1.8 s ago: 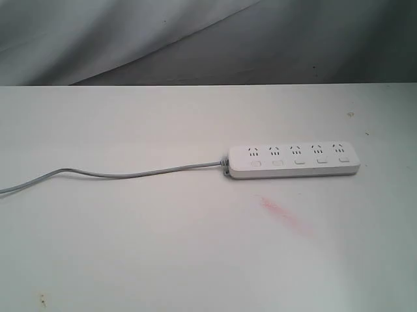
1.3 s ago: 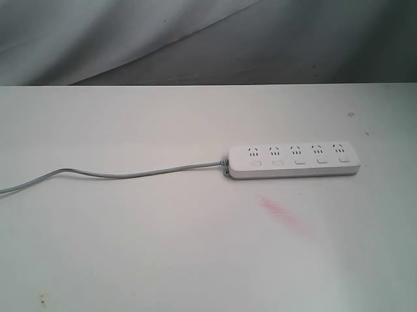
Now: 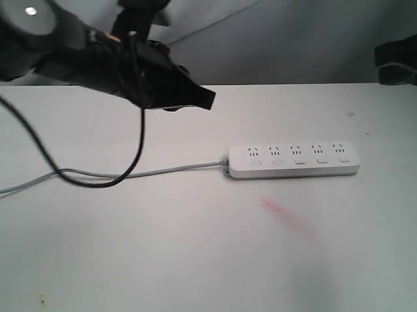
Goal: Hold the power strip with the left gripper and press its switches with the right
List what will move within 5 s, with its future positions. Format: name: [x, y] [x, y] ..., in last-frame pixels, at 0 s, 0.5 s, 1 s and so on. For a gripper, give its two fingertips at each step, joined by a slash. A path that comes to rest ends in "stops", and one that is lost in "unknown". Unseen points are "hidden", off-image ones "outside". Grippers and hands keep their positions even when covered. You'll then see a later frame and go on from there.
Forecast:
robot's left gripper: [241, 115]/[241, 115] [286, 150]/[286, 150] [279, 173]/[279, 173] stops
robot's right gripper: [382, 77]/[382, 77] [350, 130]/[350, 130] [339, 127]/[339, 127] [343, 147]/[343, 147] [349, 153]/[349, 153] [349, 154]/[349, 154] [345, 163]/[345, 163] [344, 160]/[344, 160] [341, 161]/[341, 161] [328, 140]/[328, 140] [324, 153]/[324, 153]

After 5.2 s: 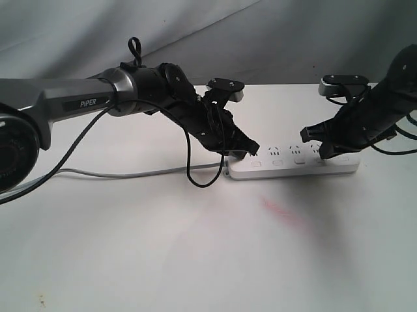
robot's left gripper: [279, 174]/[279, 174] [279, 174]/[279, 174] [279, 174]/[279, 174] [279, 175]/[279, 175] [279, 175]/[279, 175] [279, 175]/[279, 175] [279, 175]/[279, 175] [279, 175]/[279, 175] [279, 175]/[279, 175] [278, 151]/[278, 151] [222, 78]/[222, 78]
robot's right gripper: [322, 155]/[322, 155] [319, 161]/[319, 161] [323, 162]/[323, 162] [323, 154]/[323, 154] [305, 148]/[305, 148] [298, 160]/[298, 160] [297, 163]/[297, 163] [301, 168]/[301, 168] [301, 144]/[301, 144] [308, 117]/[308, 117] [356, 40]/[356, 40]

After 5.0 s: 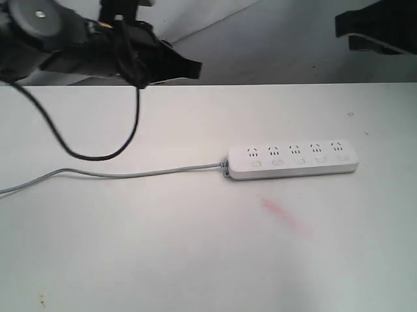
robot's left gripper: [222, 78]/[222, 78] [113, 68]/[113, 68] [11, 104]/[11, 104] outside outside outside outside outside outside outside outside
robot's right gripper: [356, 40]/[356, 40] outside outside outside outside outside stops

